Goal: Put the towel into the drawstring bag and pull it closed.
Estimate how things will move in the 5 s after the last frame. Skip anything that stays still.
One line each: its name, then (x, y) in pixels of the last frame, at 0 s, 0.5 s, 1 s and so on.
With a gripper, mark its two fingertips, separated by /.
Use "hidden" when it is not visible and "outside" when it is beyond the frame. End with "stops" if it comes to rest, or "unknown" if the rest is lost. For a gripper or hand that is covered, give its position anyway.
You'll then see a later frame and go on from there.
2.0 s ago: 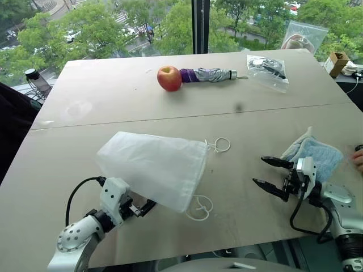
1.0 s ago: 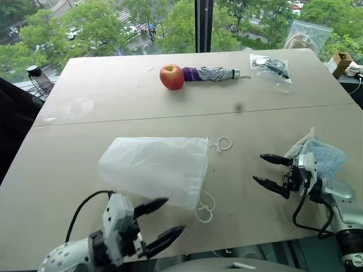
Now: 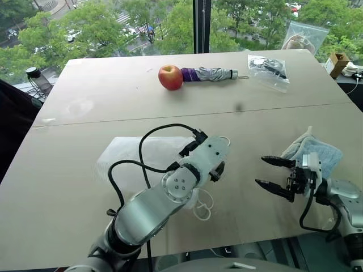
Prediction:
white drawstring bag: (158, 170) (132, 165) (103, 151) (93, 152) (91, 151) (91, 151) (91, 151) (91, 148) (103, 128) (124, 114) (142, 112)
light blue towel: (314, 157) (314, 157) (318, 157) (320, 158) (322, 158) (320, 158) (320, 158) (319, 158) (319, 158) (318, 157) (316, 154)
left gripper: (180, 154)/(213, 176) (153, 162)/(181, 178) (133, 132)/(149, 152) (104, 150)/(134, 164) (87, 174)/(124, 175) (89, 176)/(124, 181) (85, 168)/(121, 175) (91, 167)/(109, 173) (102, 144)/(109, 146) (120, 121)/(124, 123) (134, 111)/(137, 113)
right gripper: (261, 158)/(255, 180) (256, 144)/(250, 168) (250, 142)/(244, 164) (248, 139)/(242, 162) (248, 139)/(242, 162) (248, 140)/(242, 162) (247, 139)/(241, 162) (243, 144)/(240, 169) (248, 136)/(244, 159) (280, 128)/(269, 146) (302, 136)/(292, 152)

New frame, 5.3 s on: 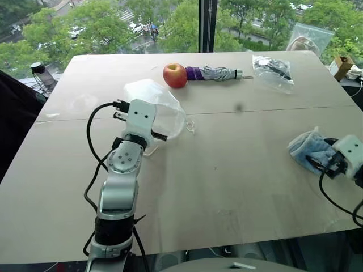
white drawstring bag: (154, 110) (150, 112) (146, 112) (167, 110) (179, 105) (190, 100) (197, 95) (194, 101) (192, 106) stops
light blue towel: (314, 152) (313, 155) (311, 159) (240, 135) (229, 127) (218, 119) (213, 111) (203, 113) (197, 114) stops
left gripper: (142, 105)/(145, 107) (143, 105)/(147, 106) (147, 101)/(150, 103) (172, 101)/(175, 103) (185, 106)/(188, 107) (198, 110)/(201, 112) (207, 109)/(209, 111) (201, 96)/(204, 99) (198, 86)/(200, 89) (198, 87)/(200, 90) (195, 89)/(197, 92)
right gripper: (315, 141)/(305, 156) (311, 150)/(306, 158) (306, 160)/(305, 162) (239, 137)/(239, 139) (230, 128)/(229, 130) (221, 119)/(220, 121) (220, 113)/(219, 116) (215, 121)/(215, 123) (220, 123)/(215, 127) (227, 118)/(216, 132) (231, 103)/(227, 112)

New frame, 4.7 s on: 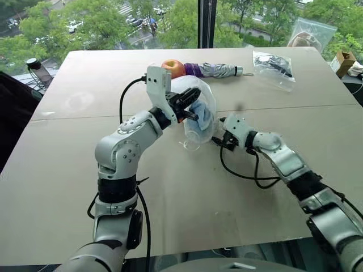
white drawstring bag: (193, 107) (195, 106) (199, 107) (199, 107) (198, 107) (198, 107) (196, 104) (197, 82) (198, 77) (200, 98) (201, 130)
light blue towel: (198, 114) (199, 112) (201, 115) (200, 115) (200, 115) (199, 116) (196, 112) (194, 96) (195, 92) (198, 105) (200, 131)
left gripper: (198, 88)/(200, 91) (192, 90)/(195, 92) (176, 94)/(189, 98) (175, 137)/(185, 148) (188, 135)/(197, 145) (188, 140)/(197, 150) (168, 128)/(171, 130) (66, 43)/(70, 45) (10, 16)/(14, 17) (38, 61)/(42, 63) (91, 123)/(96, 124)
right gripper: (220, 120)/(212, 138) (238, 92)/(237, 94) (242, 86)/(241, 88) (239, 90)/(238, 92) (239, 90)/(238, 92) (239, 92)/(238, 95) (246, 86)/(245, 88) (288, 51)/(286, 53) (318, 40)/(317, 42) (315, 74)/(314, 76) (294, 120)/(293, 122)

